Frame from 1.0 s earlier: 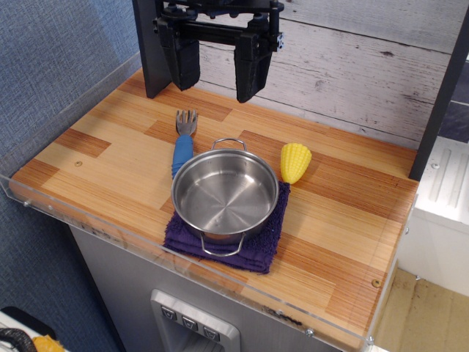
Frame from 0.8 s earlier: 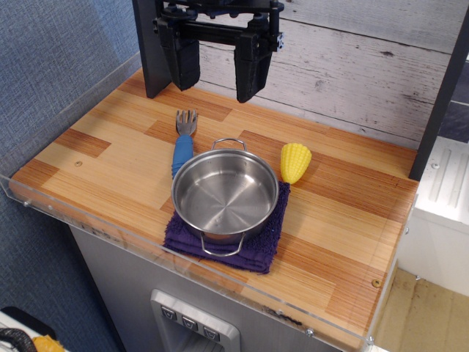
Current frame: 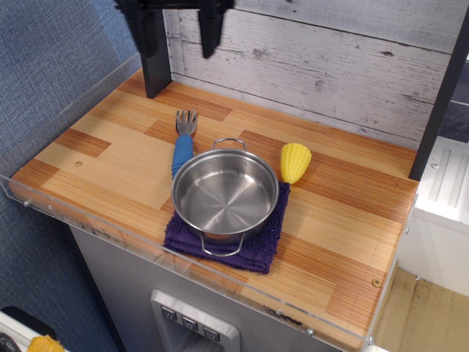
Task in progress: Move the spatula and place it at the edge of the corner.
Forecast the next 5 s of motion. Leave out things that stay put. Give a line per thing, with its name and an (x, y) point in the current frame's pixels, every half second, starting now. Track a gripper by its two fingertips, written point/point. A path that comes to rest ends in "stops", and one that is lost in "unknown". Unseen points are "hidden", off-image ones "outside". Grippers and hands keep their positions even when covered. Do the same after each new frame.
blue-handled fork spatula: (183, 146) (183, 146) (183, 146) (183, 146) (183, 146) (183, 146) (182, 148) (173, 105) (163, 62) (215, 63) (260, 90)
black robot gripper: (147, 56)/(207, 58) (140, 72)/(197, 74) (155, 100)/(203, 102) (149, 126)/(197, 129) (142, 158)/(191, 161) (153, 163)/(198, 166) (167, 169)/(194, 170) (154, 120)/(180, 122) (141, 71)/(166, 74) (191, 77)/(222, 82) (235, 114)/(272, 123)

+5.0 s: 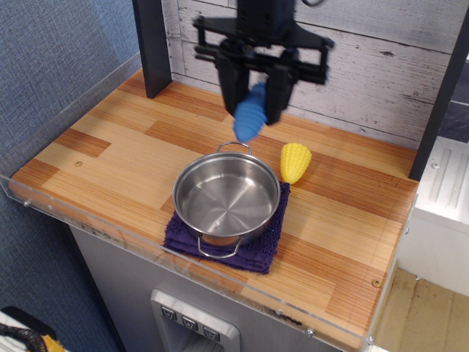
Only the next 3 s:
blue-handled fork spatula: (260, 90) (287, 129) (310, 172) (322, 208) (326, 226) stops
steel pot: (226, 199) (226, 199) (226, 199) (226, 199) (237, 194) (232, 192) (216, 196)
black robot gripper: (235, 114)/(272, 123) (261, 155)/(299, 167) (284, 197)/(320, 210) (296, 231)/(331, 244) (303, 245)/(336, 257) (299, 231)/(345, 247) (277, 164)/(339, 180)

